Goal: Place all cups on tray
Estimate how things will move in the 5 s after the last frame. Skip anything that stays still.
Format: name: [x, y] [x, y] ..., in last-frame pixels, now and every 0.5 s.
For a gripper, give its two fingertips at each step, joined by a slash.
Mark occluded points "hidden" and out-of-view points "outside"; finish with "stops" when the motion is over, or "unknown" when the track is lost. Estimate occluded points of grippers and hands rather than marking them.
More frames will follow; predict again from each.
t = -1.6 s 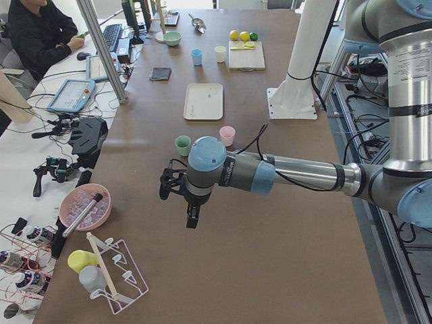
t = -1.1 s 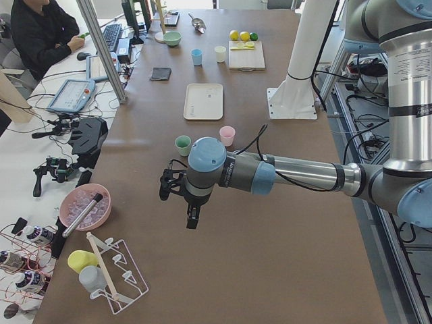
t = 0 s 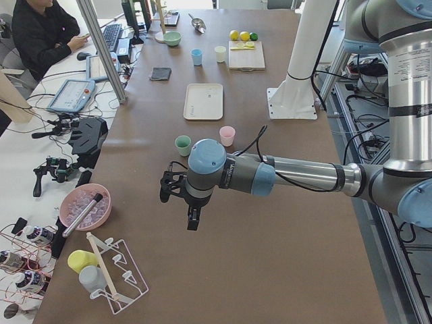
robot's left gripper: [191, 225]/[194, 200] [191, 226]/[194, 201] [190, 225]/[193, 200] [185, 223]/[189, 199] [179, 229]/[185, 204] [179, 221]/[184, 197] [179, 218]/[184, 194] [179, 219]/[184, 194] [179, 218]/[184, 194] [179, 217]/[184, 193] [177, 214]/[183, 190]
robot's right gripper: [214, 7]/[214, 3] [214, 7]/[214, 3] [214, 7]/[214, 3] [214, 7]/[214, 3] [213, 7]/[212, 3] [208, 20]/[208, 16] [209, 41]/[210, 35] [215, 47]/[216, 41] [220, 48]/[220, 42] [222, 51]/[222, 46] [221, 51]/[221, 50]

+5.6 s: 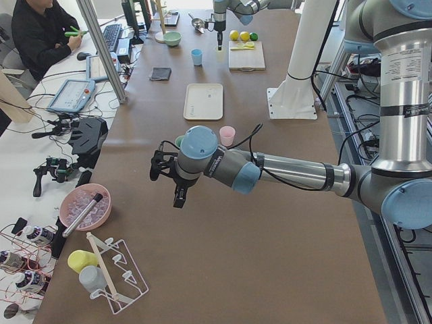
cream cup: [219, 54] [216, 56] [215, 65] [215, 74] [214, 79] [212, 81] [211, 82] [209, 85] stops
robot's left gripper: [182, 187]/[184, 164] [199, 167]/[199, 147] [210, 164]/[209, 145] [220, 154]/[217, 137] [223, 151]/[221, 134] [227, 151]/[225, 134] [230, 151]/[229, 135] [231, 147]/[230, 131] [229, 146]/[228, 131] [227, 145]/[226, 132] [224, 144]/[224, 135]
robot's right gripper: [218, 50]/[218, 49] [218, 55]/[218, 55] [217, 64]/[217, 63] [215, 69]/[215, 69] [215, 75]/[215, 75] [213, 77]/[213, 77] [212, 78]/[212, 78] [209, 80]/[210, 80] [210, 83]/[211, 82] [210, 83]/[212, 76] [205, 72]/[208, 65]

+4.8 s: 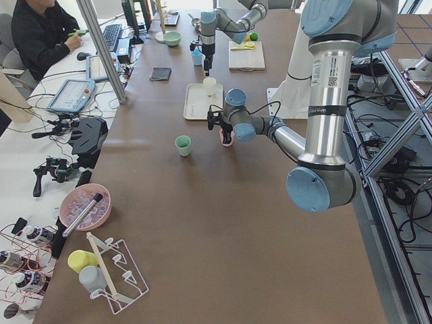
pink cup: [227, 136] [223, 127] [219, 118] [215, 111] [211, 106] stops
robot's left gripper: [224, 144]/[224, 134] [224, 141]/[224, 139] [222, 128]/[222, 128] [213, 110]/[213, 109] [210, 108]/[210, 107] [212, 109]/[212, 109] [212, 108]/[212, 108] [213, 107]/[213, 107] [213, 108]/[213, 107] [213, 110]/[213, 107] [215, 108]/[213, 98]
robot's right gripper: [207, 77]/[210, 70] [203, 67]/[206, 60] [198, 56]/[200, 49] [194, 52]/[195, 45] [193, 51]/[193, 44] [193, 49]/[193, 42] [196, 51]/[196, 44] [197, 55]/[197, 47] [197, 55]/[197, 48] [197, 55]/[196, 48] [197, 55]/[196, 51]

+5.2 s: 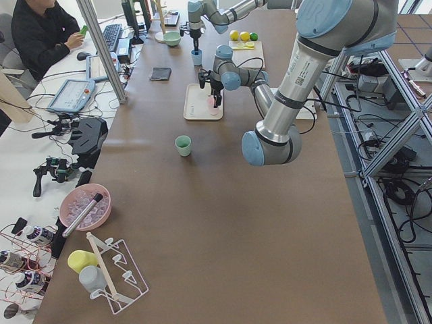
green cup: [183, 146] [183, 146] [183, 146] [183, 146] [183, 146] [183, 146] [183, 146] [183, 146] [183, 146] [185, 145] [181, 132]
blue cup: [196, 57] [195, 60] [193, 63] [192, 65] [194, 74] [195, 79] [196, 83] [196, 86] stops
robot's left gripper: [215, 107]/[212, 95] [206, 102]/[205, 90] [186, 113]/[188, 100] [169, 130]/[173, 117] [162, 147]/[167, 133] [163, 151]/[168, 137] [169, 152]/[174, 138] [179, 156]/[183, 142] [183, 157]/[186, 146] [184, 150]/[184, 149] [179, 134]/[180, 134]
robot's right gripper: [196, 54]/[196, 53] [195, 51]/[195, 50] [190, 48]/[190, 48] [192, 62]/[192, 62] [194, 75]/[194, 75] [196, 81]/[196, 81] [196, 85]/[196, 82] [193, 83]/[195, 75] [191, 74]/[193, 68] [188, 63]/[191, 57] [189, 50]/[192, 45]

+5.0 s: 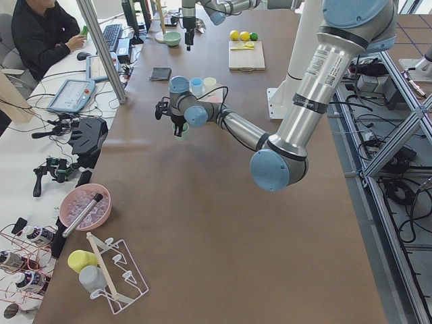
green cup: [180, 131] [185, 121] [191, 110] [194, 103] stops
robot's left gripper: [179, 132]/[179, 132] [184, 116]/[184, 115] [195, 108]/[195, 108] [196, 107]/[196, 106] [195, 108]/[195, 107] [194, 106]/[193, 96] [188, 105]/[189, 92] [165, 130]/[168, 115] [164, 172]/[168, 154] [172, 211]/[174, 188] [184, 226]/[183, 202]
robot's right gripper: [189, 49]/[192, 44] [190, 40]/[192, 34] [192, 32]/[193, 26] [195, 27]/[196, 21] [198, 24]/[198, 18] [200, 22]/[200, 16] [207, 18]/[207, 12] [215, 12]/[214, 7] stops

